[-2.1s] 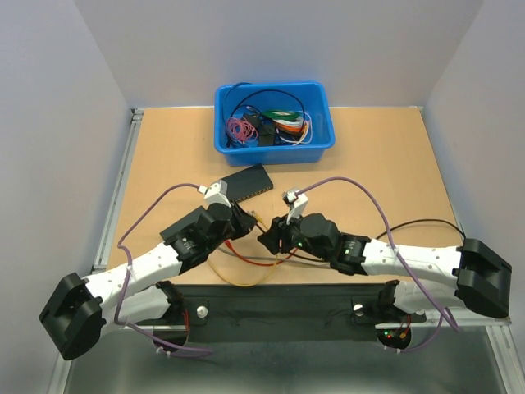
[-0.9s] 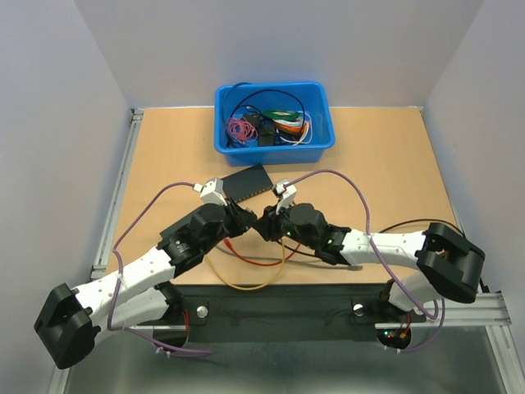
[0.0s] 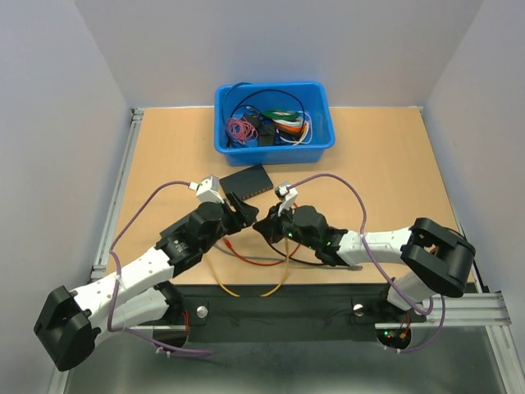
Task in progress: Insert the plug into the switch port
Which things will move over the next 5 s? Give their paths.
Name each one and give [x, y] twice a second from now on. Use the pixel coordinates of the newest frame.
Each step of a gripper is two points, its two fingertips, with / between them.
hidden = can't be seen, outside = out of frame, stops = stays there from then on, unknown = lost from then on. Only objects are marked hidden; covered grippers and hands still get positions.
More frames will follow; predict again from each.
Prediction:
black ethernet cable: [374, 248] [374, 248] [375, 242] [375, 241] [375, 241] [375, 241] [375, 241] [375, 241] [382, 244] [381, 227] [382, 225]
robot's left gripper: [243, 213]/[256, 208] [250, 210]/[254, 209] [253, 208]/[254, 207] [255, 207]/[255, 207] [255, 208]/[256, 207] [255, 208]/[256, 208] [255, 208]/[256, 208] [238, 205]/[253, 199] [217, 172]/[234, 162] [225, 168]/[241, 159] [226, 170]/[241, 162]
robot's right gripper: [254, 224]/[254, 224] [254, 226]/[254, 226] [254, 225]/[258, 222] [253, 222]/[262, 217] [255, 218]/[262, 214] [256, 220]/[261, 217] [258, 219]/[258, 219] [260, 217]/[260, 217] [276, 209]/[276, 209] [273, 183]/[273, 183] [281, 181]/[281, 181]

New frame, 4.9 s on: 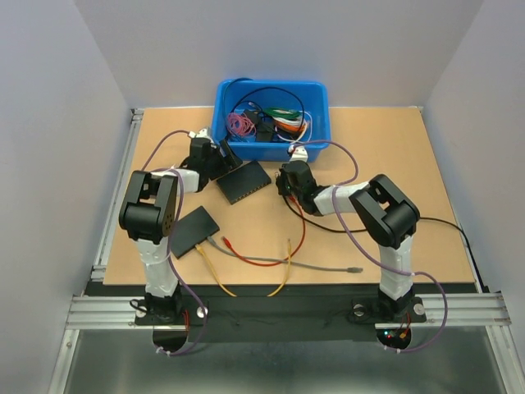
black network switch: [244, 181] [244, 192] [244, 202] [243, 205] [246, 209] stops
black ethernet cable: [382, 225] [381, 224] [381, 225] [385, 241] [378, 246] [376, 246] [372, 251] stops
robot's left gripper: [225, 169]/[241, 161] [228, 174]/[243, 167] [231, 194]/[246, 187] [234, 192]/[248, 188] [239, 195]/[254, 193] [238, 200]/[254, 198] stops
robot's right gripper: [279, 182]/[279, 182] [274, 177]/[274, 177] [271, 190]/[271, 190] [287, 195]/[287, 195] [269, 226]/[269, 226] [265, 231]/[265, 231] [260, 239]/[260, 239] [263, 236]/[263, 236] [263, 235]/[263, 235] [261, 235]/[261, 235] [263, 231]/[263, 231]

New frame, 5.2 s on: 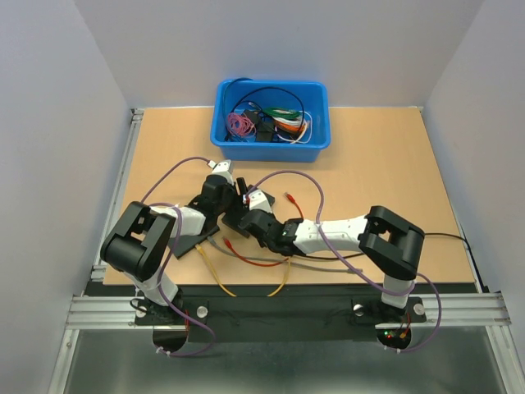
robot's left gripper: [238, 199]/[254, 198] [238, 199]/[253, 198] [241, 199]/[256, 198] [242, 198]/[257, 198] [242, 198]/[256, 197] [246, 196]/[260, 195] [252, 197]/[265, 195] [258, 200]/[271, 199] [236, 196]/[249, 192] [202, 197]/[217, 191] [198, 200]/[213, 194]
robot's right gripper: [264, 230]/[264, 230] [263, 231]/[263, 231] [264, 232]/[264, 232] [263, 231]/[263, 231] [263, 229]/[263, 229] [261, 227]/[261, 227] [255, 221]/[258, 219] [257, 216]/[271, 207] [244, 223]/[256, 214] [227, 242]/[236, 233] [225, 242]/[232, 236]

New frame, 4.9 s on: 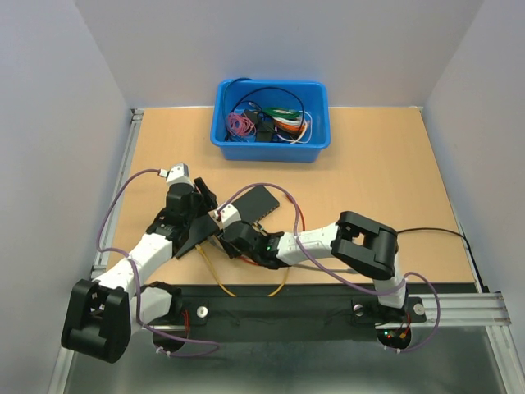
red ethernet cable: [283, 259] [285, 257] [291, 256] [313, 253] [324, 249] [326, 248] stops
grey ethernet cable: [282, 261] [282, 259] [282, 256] [282, 254] stops
robot's left gripper: [198, 200]/[214, 194] [198, 200]/[213, 194] [198, 198]/[214, 192] [207, 187]/[223, 181] [224, 173]/[238, 170] [237, 189]/[250, 188] [244, 189]/[257, 188] [246, 188]/[258, 188] stops
robot's right gripper: [224, 241]/[232, 234] [228, 239]/[230, 238] [231, 222]/[234, 220] [269, 229]/[271, 228] [279, 221]/[281, 220] [274, 223]/[276, 221] [271, 220]/[273, 219] [267, 217]/[270, 216] stops

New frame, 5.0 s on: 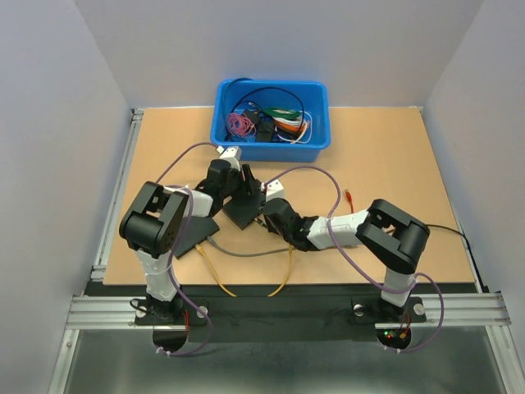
black network switch: [249, 204] [251, 203] [254, 203] [254, 203] [254, 201] [254, 200] [253, 198] [253, 196] stops
robot's left gripper: [247, 186]/[260, 186] [252, 184]/[263, 185] [256, 184]/[266, 185] [255, 183]/[265, 185] [254, 182]/[264, 183] [254, 180]/[263, 181] [253, 178]/[263, 179] stops
robot's right gripper: [265, 215]/[268, 214] [267, 214]/[269, 213] [272, 213]/[274, 212] [273, 211]/[275, 210] [270, 210]/[272, 209] [270, 208]/[272, 206] [269, 206]/[271, 204] [269, 204]/[270, 202] [268, 199]/[270, 198] stops

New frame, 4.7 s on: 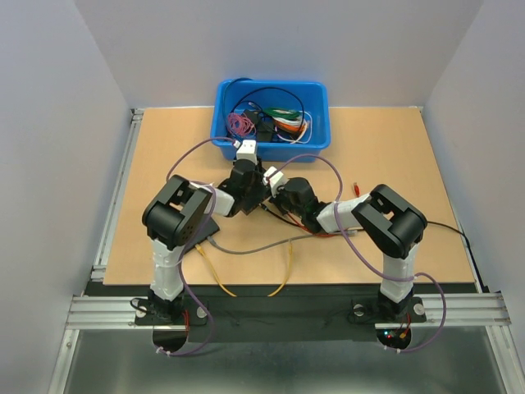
black network switch: [253, 190] [257, 195] [259, 198] [255, 205] [253, 209] stops
red ethernet cable: [326, 236] [327, 239] [330, 245] stops
robot's left gripper: [254, 173]/[263, 174] [252, 177]/[261, 176] [260, 180]/[270, 180] [255, 181]/[265, 180] [227, 179]/[247, 177] [204, 189]/[225, 185] [185, 196]/[205, 190] [165, 197]/[184, 190] [159, 201]/[176, 192] stops
robot's right gripper: [268, 198]/[269, 196] [266, 199]/[269, 196] [267, 193]/[279, 182] [278, 189]/[293, 179] [281, 201]/[298, 188] [294, 220]/[310, 205] [295, 240]/[309, 226] stops

